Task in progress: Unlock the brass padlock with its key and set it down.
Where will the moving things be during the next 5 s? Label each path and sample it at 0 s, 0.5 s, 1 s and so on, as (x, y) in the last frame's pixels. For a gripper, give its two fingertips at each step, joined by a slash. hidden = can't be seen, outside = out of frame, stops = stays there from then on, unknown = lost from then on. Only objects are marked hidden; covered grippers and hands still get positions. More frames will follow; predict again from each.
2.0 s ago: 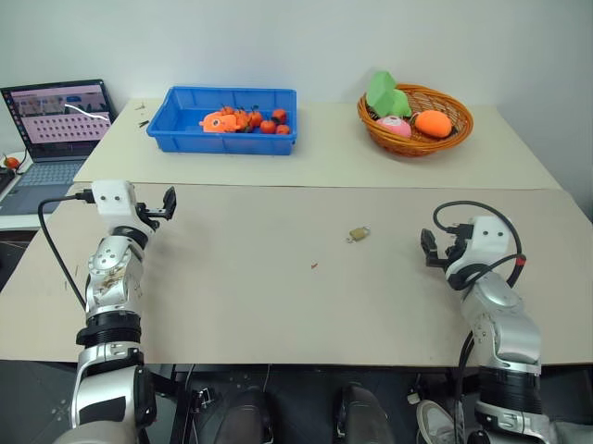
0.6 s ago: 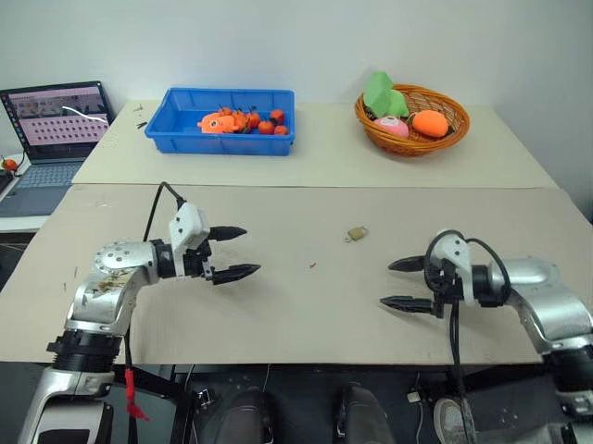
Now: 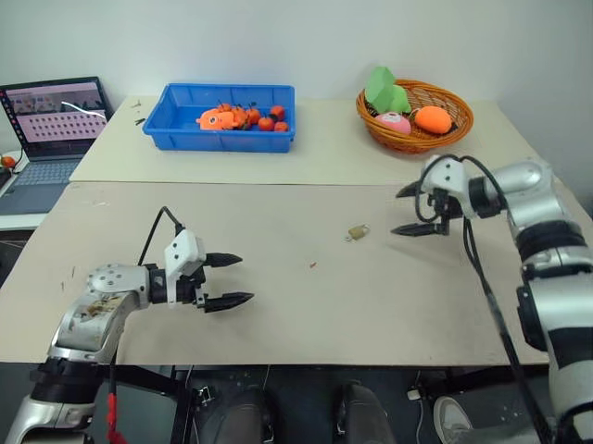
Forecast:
brass padlock: (359, 233) (356, 230) (352, 229) (352, 229) (349, 230) (345, 230) (339, 226) (331, 215) (281, 302) (279, 278) (284, 276)
small silver key: (349, 240) (347, 237) (343, 237) (343, 237) (340, 238) (336, 240) (332, 237) (326, 229) (287, 319) (284, 291) (289, 289)
left gripper: (243, 259)/(255, 295) (239, 265)/(252, 302) (243, 260)/(257, 295) (246, 247)/(259, 282) (244, 249)/(258, 283) (243, 249)/(257, 284) (242, 247)/(257, 282) (242, 243)/(258, 277) (225, 233)/(243, 266) (212, 244)/(232, 277) (227, 241)/(243, 275)
right gripper: (396, 196)/(390, 231) (379, 176)/(362, 201) (372, 215)/(357, 230) (364, 216)/(347, 234) (353, 221)/(339, 237) (343, 222)/(332, 237) (335, 218)/(327, 233) (326, 204)/(320, 223) (270, 292)/(279, 316) (268, 269)/(276, 290) (279, 260)/(286, 279)

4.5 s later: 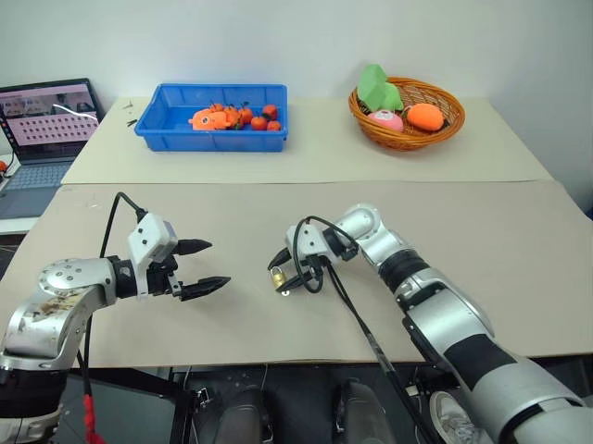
brass padlock: (279, 278) (284, 276) (289, 274) (293, 272) (290, 273) (286, 275) (286, 275) (296, 272) (305, 268) (283, 279) (246, 276)
small silver key: (284, 291) (289, 289) (294, 286) (297, 284) hidden hidden hidden hidden hidden (307, 279) hidden
left gripper: (212, 244)/(232, 277) (227, 241)/(243, 275) (242, 238)/(254, 272) (253, 232)/(262, 265) (247, 231)/(254, 265) (241, 229)/(245, 265) (235, 227)/(239, 264) (238, 226)/(246, 261) (240, 224)/(252, 259) (237, 223)/(250, 258) (208, 226)/(222, 264)
right gripper: (268, 269)/(276, 290) (279, 260)/(286, 279) (291, 251)/(297, 267) (298, 255)/(303, 271) (292, 260)/(290, 276) (285, 265)/(277, 280) (282, 268)/(270, 280) (293, 264)/(284, 277) (303, 259)/(297, 274) (280, 270)/(278, 287) (243, 267)/(242, 282)

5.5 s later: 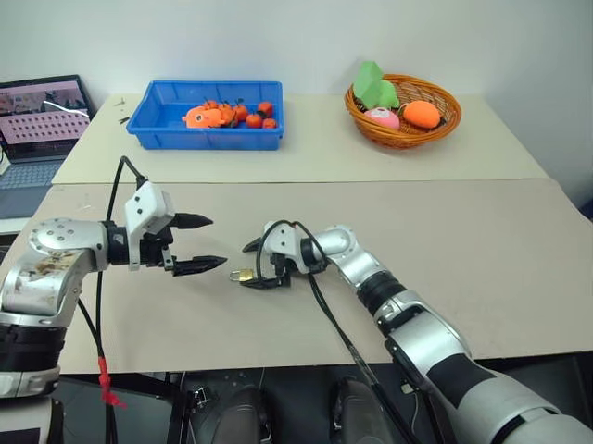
brass padlock: (243, 275) (247, 274) (248, 273) (250, 272) (251, 272) (251, 244) (256, 228) stops
small silver key: (258, 275) (261, 273) (264, 273) (265, 272) (266, 271) (265, 244) (271, 229) (275, 228) stops
left gripper: (214, 222)/(228, 259) (246, 235)/(254, 273) (257, 253)/(263, 288) (259, 259)/(263, 285) (262, 265)/(265, 278) (262, 238)/(264, 252) (268, 224)/(269, 239) stops
right gripper: (242, 251)/(240, 283) (293, 253)/(285, 288) (343, 217)/(318, 241) (353, 210)/(325, 229) (358, 208)/(328, 226) (323, 213)/(311, 242) (290, 218)/(295, 245) (279, 223)/(287, 246) (280, 213)/(287, 237) (276, 214)/(284, 238) (272, 215)/(281, 239)

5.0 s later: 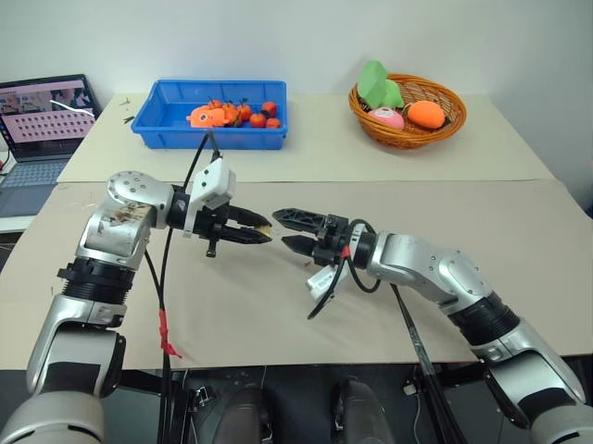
right gripper: (272, 215)/(281, 239) (274, 221)/(279, 232) (273, 224)/(276, 229) (269, 225)/(270, 229) (256, 218)/(257, 224) (274, 205)/(274, 226) (271, 222)/(275, 235) (263, 213)/(269, 230) (252, 215)/(258, 229) (254, 217)/(258, 225) (254, 217)/(258, 225)

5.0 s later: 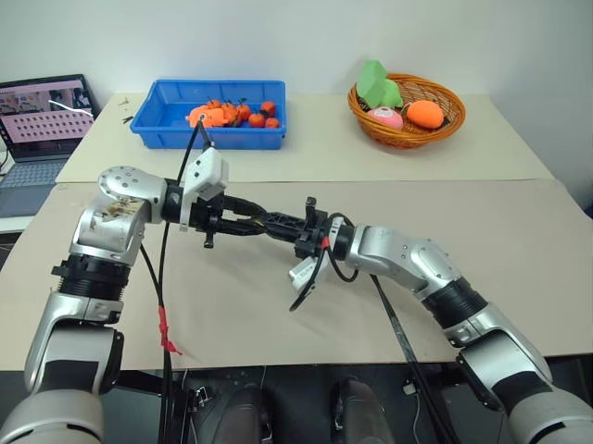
brass padlock: (254, 222) (258, 216) (275, 194) (271, 203) (261, 216) (272, 221) (272, 222) (276, 221) (282, 217) (280, 217) (280, 223)
left gripper: (268, 214)/(267, 230) (259, 192)/(260, 225) (233, 187)/(231, 200) (252, 214)/(253, 216) (259, 221)/(259, 225) (258, 209)/(258, 212) (262, 207)/(263, 210) (262, 204)/(263, 207) (252, 228)/(252, 230) (272, 239)/(272, 242) (271, 232)/(271, 235)
right gripper: (254, 217)/(258, 225) (259, 211)/(263, 219) (281, 189)/(284, 199) (276, 197)/(279, 207) (267, 210)/(270, 220) (277, 216)/(280, 226) (277, 216)/(280, 227) (281, 216)/(284, 226) (286, 212)/(289, 222) (285, 211)/(288, 221) (285, 218)/(288, 227)

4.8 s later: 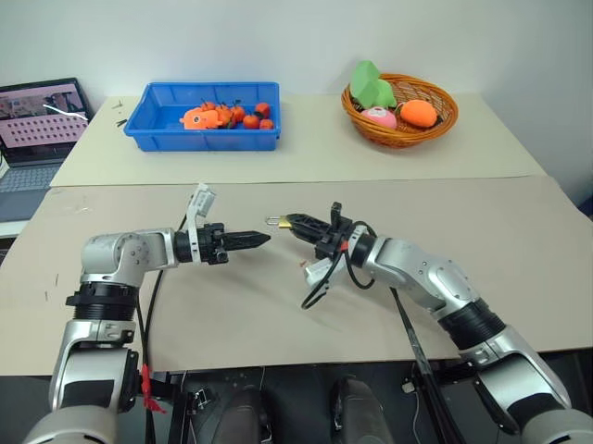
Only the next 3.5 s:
brass padlock: (281, 222) (280, 225) (284, 231) (287, 238) (280, 245) (285, 252) (296, 261) (302, 271)
left gripper: (271, 236)/(271, 239) (271, 227)/(271, 229) (270, 223)/(270, 225) (269, 219)/(269, 221) (261, 246)/(261, 248) (259, 268)/(259, 272) stops
right gripper: (285, 216)/(288, 226) (284, 219)/(287, 229) (288, 227)/(291, 237) (291, 235)/(294, 244) (284, 241)/(287, 251) (289, 248)/(290, 258) (303, 254)/(302, 272) (314, 260)/(310, 292)

